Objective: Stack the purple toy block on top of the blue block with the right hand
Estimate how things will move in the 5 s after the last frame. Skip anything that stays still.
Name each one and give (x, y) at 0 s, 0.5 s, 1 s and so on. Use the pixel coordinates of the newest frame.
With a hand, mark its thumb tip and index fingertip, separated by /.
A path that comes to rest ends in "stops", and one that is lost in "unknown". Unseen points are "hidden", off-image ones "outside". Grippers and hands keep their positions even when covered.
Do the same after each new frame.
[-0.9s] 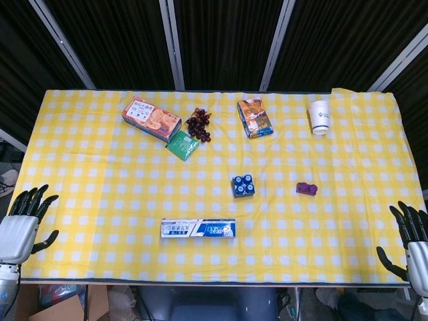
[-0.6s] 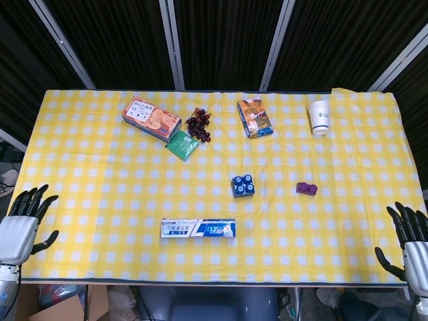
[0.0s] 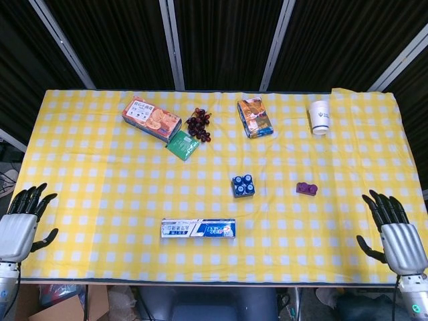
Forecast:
purple toy block: (307, 189) (307, 189) (307, 189) (307, 189) (307, 189) (307, 189) (307, 189) (304, 190) (276, 190) (250, 191) (244, 187)
left robot hand: (56, 229)/(56, 195) (53, 227)/(52, 193) (51, 225)/(49, 191) (52, 225)/(50, 191) (52, 224)/(51, 190) (53, 223)/(51, 189) (54, 224)/(54, 190) (56, 223)/(56, 189) (56, 224)/(56, 190) (53, 225)/(52, 191) (49, 224)/(47, 190)
right robot hand: (358, 237)/(363, 195) (333, 203)/(332, 170) (322, 195)/(320, 169) (316, 198)/(312, 179) (310, 196)/(307, 179) (308, 195)/(306, 181) (310, 195)/(308, 183) (307, 195)/(305, 184) (280, 195)/(277, 183) (255, 195)/(250, 183) (253, 195)/(244, 180)

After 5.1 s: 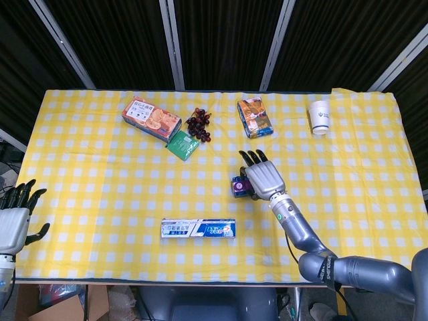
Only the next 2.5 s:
right robot hand: (253, 195)/(243, 180) (253, 197)/(244, 181) (253, 195)/(247, 182) (252, 195)/(247, 183) (246, 199)/(233, 167) (263, 209)/(250, 171)

